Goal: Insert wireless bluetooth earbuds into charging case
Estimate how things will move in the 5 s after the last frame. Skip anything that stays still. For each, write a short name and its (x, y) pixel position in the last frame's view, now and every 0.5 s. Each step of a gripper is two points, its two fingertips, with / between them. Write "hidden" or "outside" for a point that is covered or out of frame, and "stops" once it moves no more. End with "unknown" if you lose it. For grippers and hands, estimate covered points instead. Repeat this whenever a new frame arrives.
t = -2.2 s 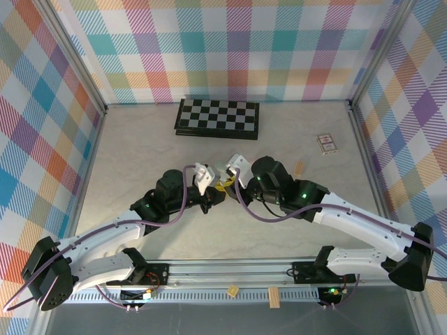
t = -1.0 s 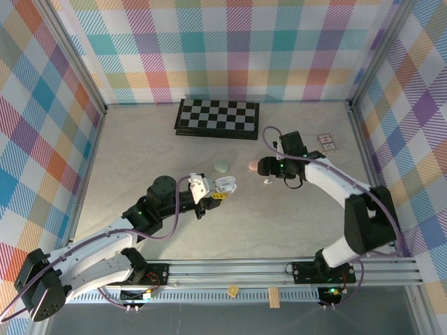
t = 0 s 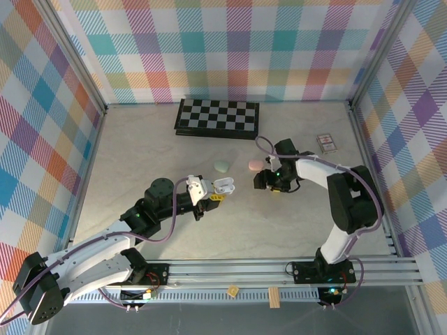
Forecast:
white charging case: (223, 186) (223, 186) (223, 186) (223, 186) (222, 187) (223, 181) (235, 174) (242, 168) (244, 166) stops
white earbud: hidden (267, 184) (266, 184) (266, 184) (265, 185) (262, 178) hidden hidden hidden (249, 163) (248, 164)
white earbud: (219, 190) (219, 190) (219, 191) (219, 191) (218, 191) (220, 186) (232, 178) (240, 173) (241, 170) stops
robot's left gripper: (223, 191)/(225, 194) (223, 191)/(225, 195) (223, 191)/(224, 194) (223, 191)/(224, 194) (223, 191)/(224, 195) (223, 187)/(224, 190) (234, 181)/(236, 184) (244, 173)/(246, 176) (246, 172)/(248, 174) stops
robot's right gripper: (258, 186)/(272, 187) (263, 173)/(274, 174) (260, 181)/(270, 178) (264, 181)/(271, 177) (265, 181)/(269, 179) (263, 175)/(267, 173) (260, 156)/(265, 156) (257, 156)/(261, 155) (254, 156)/(258, 155) stops

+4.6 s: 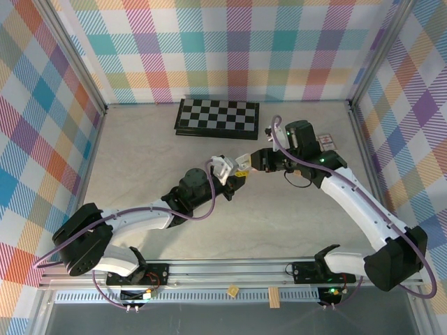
robot's right gripper: (252, 157)/(258, 156) (252, 157)/(258, 156) (249, 160)/(255, 158) (252, 161)/(259, 160) (254, 160)/(266, 158) (256, 159)/(268, 158) (253, 161)/(265, 160) (250, 161)/(264, 160) (254, 158)/(269, 157) stops

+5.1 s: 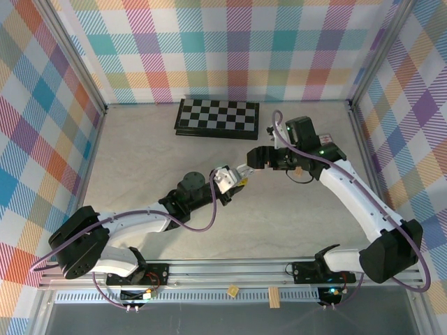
white charging case: (244, 171) (242, 168) (240, 172) (237, 176) (238, 193) (238, 197) (242, 189) (243, 194) (242, 199) stops
robot's left gripper: (245, 174)/(247, 177) (242, 172)/(244, 175) (240, 175)/(241, 178) (234, 173)/(235, 177) (236, 193)/(236, 197) (235, 200)/(235, 204) (220, 187)/(228, 215) (214, 188)/(225, 215) (200, 178)/(217, 200) (166, 162)/(190, 170) (149, 167)/(173, 170)
robot's right gripper: (249, 158)/(266, 158) (257, 164)/(274, 158) (248, 153)/(264, 151) (252, 172)/(268, 165) (249, 200)/(252, 180) (243, 199)/(243, 194) (251, 186)/(253, 183) (245, 199)/(248, 200) (241, 195)/(258, 196) (277, 163)/(303, 162) (306, 164)/(330, 167)

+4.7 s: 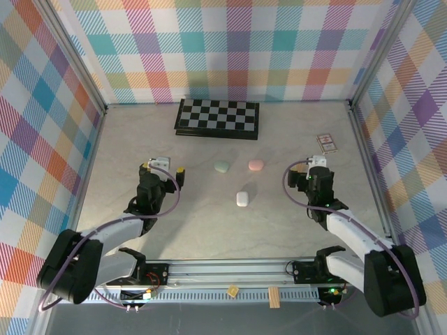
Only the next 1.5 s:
robot's left gripper: (154, 162)/(179, 167) (146, 166)/(170, 167) (144, 159)/(167, 159) (144, 161)/(168, 161)

